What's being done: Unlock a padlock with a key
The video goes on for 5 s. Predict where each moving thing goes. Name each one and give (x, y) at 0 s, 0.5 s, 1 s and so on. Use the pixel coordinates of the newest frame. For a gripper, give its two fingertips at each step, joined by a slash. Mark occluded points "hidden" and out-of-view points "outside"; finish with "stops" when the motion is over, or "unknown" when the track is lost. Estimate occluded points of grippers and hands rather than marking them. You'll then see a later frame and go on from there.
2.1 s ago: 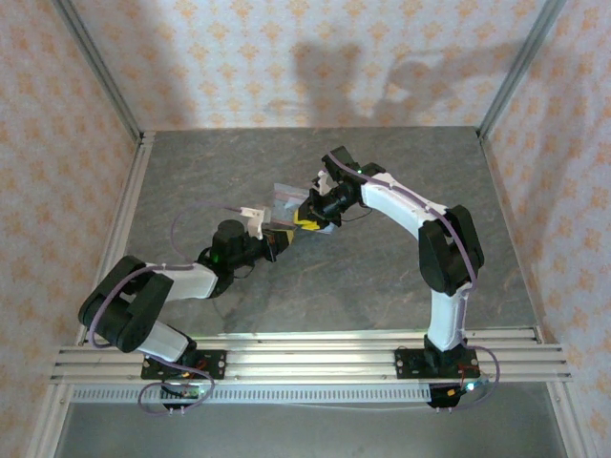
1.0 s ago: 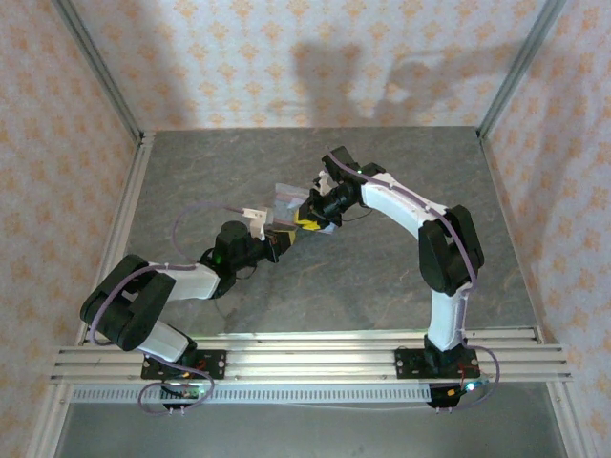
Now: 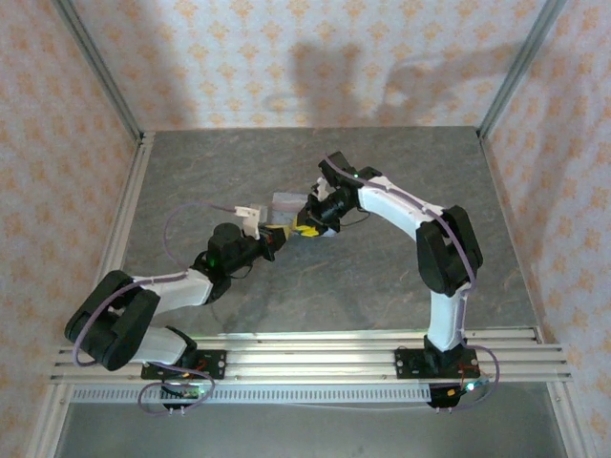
small silver key: (291, 228) (276, 237) (260, 244) (263, 226) (275, 207) (279, 199) (280, 197) (279, 196) (277, 197) (279, 206) (286, 221)
robot's left gripper: (287, 227)/(287, 227) (273, 238)/(273, 238) (253, 242)/(253, 242) (257, 222)/(257, 222) (270, 200)/(270, 200) (272, 194)/(272, 194) (273, 192)/(273, 192) (273, 192)/(273, 192) (271, 192)/(271, 191) (259, 208)/(266, 206) (272, 227)/(278, 234)
robot's right gripper: (296, 231)/(299, 233) (300, 231)/(303, 232) (295, 234)/(307, 235) (298, 210)/(305, 211) (289, 206)/(293, 206) (287, 207)/(290, 208) (283, 207)/(286, 208) (281, 203)/(284, 204) (279, 201)/(279, 201) (283, 200)/(283, 199) (301, 239)/(301, 239)

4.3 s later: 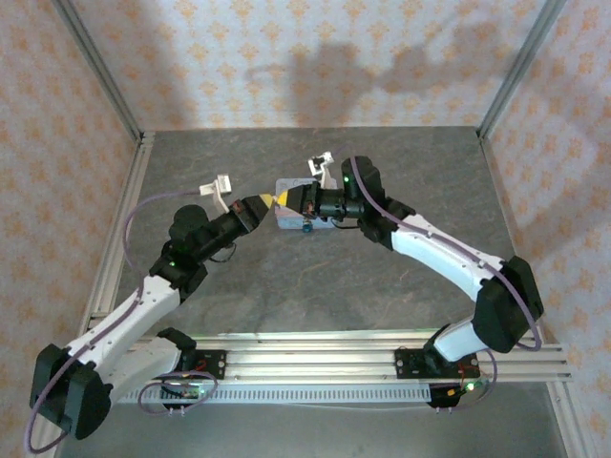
small silver key: (276, 199) (283, 215) (290, 230) (296, 242) (296, 242) (296, 242) (295, 241) (283, 244) (269, 252) stops
robot's left gripper: (270, 198)/(270, 198) (263, 220)/(271, 224) (286, 237)/(290, 246) (292, 239)/(294, 244) (293, 240)/(295, 243) (292, 240)/(294, 244) (292, 242)/(292, 242) (282, 240)/(282, 240) (262, 255)/(262, 255) stops
robot's right gripper: (279, 203)/(279, 203) (298, 229)/(299, 229) (299, 242)/(299, 241) (298, 243)/(298, 242) (297, 241)/(297, 241) (297, 241)/(297, 241) (297, 241)/(298, 240) (307, 218)/(319, 212) (300, 236)/(316, 231) (299, 231)/(314, 227) (298, 224)/(310, 221)

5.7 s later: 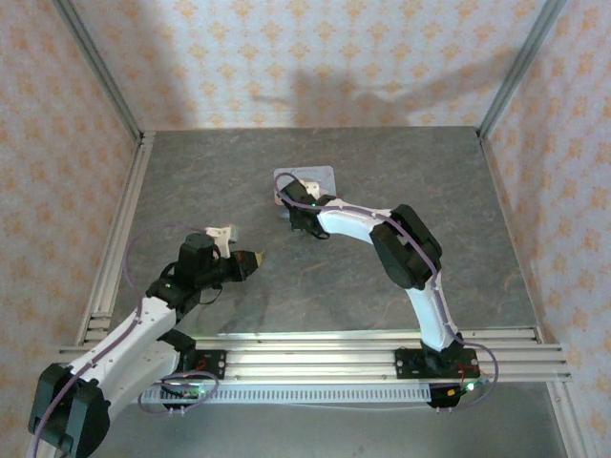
blue and pink tin box: (305, 193) (302, 204) (300, 209) stops
small silver key: (264, 253) (274, 253) (281, 245) (284, 239) (285, 236) (287, 233) (287, 231) stops
robot's left gripper: (258, 258)/(259, 258) (265, 255)/(265, 255) (279, 244)/(279, 244) (278, 241)/(278, 241) (282, 238)/(282, 239) (284, 237)/(284, 237) (282, 234)/(282, 234) stops
robot's right gripper: (303, 220)/(306, 220) (297, 233)/(300, 232) (294, 228)/(297, 228) (293, 225)/(295, 226) stops

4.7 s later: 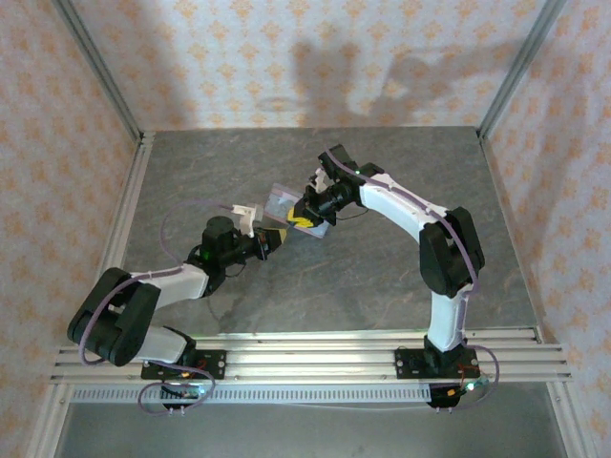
small blue padlock: (291, 223) (291, 223) (291, 221) (291, 224) (291, 226) (295, 230) hidden hidden (305, 235) stops
small silver key: (288, 227) (288, 227) (288, 225) (286, 223) (285, 222) (279, 228) (265, 238) (254, 238) (259, 212) (257, 206) (257, 204)
robot's left gripper: (285, 231)/(285, 232) (284, 231)/(284, 231) (285, 228)/(285, 228) (286, 228)/(286, 228) (282, 222)/(282, 222) (277, 224)/(277, 224) (252, 238)/(252, 238) (246, 236)/(246, 236) (250, 204)/(250, 204) (248, 199)/(248, 199) (248, 199)/(248, 199)
robot's right gripper: (291, 223)/(293, 224) (291, 223)/(293, 224) (291, 220)/(293, 221) (291, 221)/(293, 222) (292, 227)/(293, 228) (292, 224)/(294, 225) (297, 243)/(301, 243) (295, 236)/(308, 237) (273, 206)/(280, 208) (260, 203)/(265, 205) (256, 204)/(257, 204)

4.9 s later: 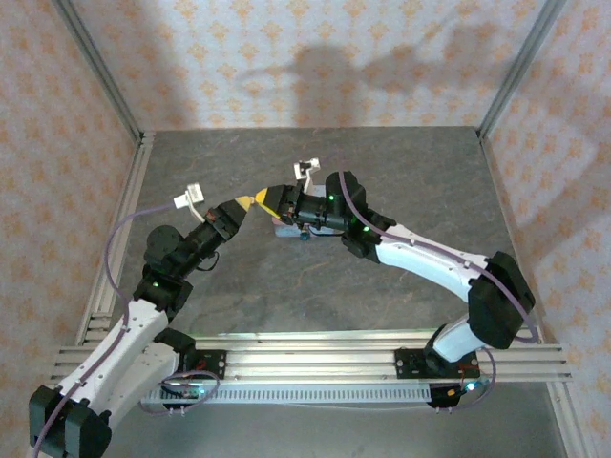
small silver key: (255, 201) (264, 214) (273, 227) (282, 239) (278, 244) (280, 240) (279, 237) (275, 241) (269, 249) (262, 258) (260, 260)
robot's left gripper: (248, 199)/(248, 199) (247, 209)/(252, 207) (257, 227)/(265, 232) (273, 231)/(277, 238) (274, 233)/(277, 238) (276, 237)/(276, 238) (275, 238)/(275, 238) (264, 250)/(264, 250) (256, 263)/(256, 263) (255, 264)/(255, 264) (253, 267)/(253, 267)
robot's right gripper: (256, 203)/(258, 204) (260, 201)/(260, 202) (285, 222)/(285, 222) (281, 237)/(281, 236) (279, 236)/(279, 235) (279, 235)/(280, 234) (279, 235)/(281, 230) (303, 208)/(319, 203) (296, 242)/(312, 236) (296, 238)/(309, 234) (301, 232)/(302, 232)

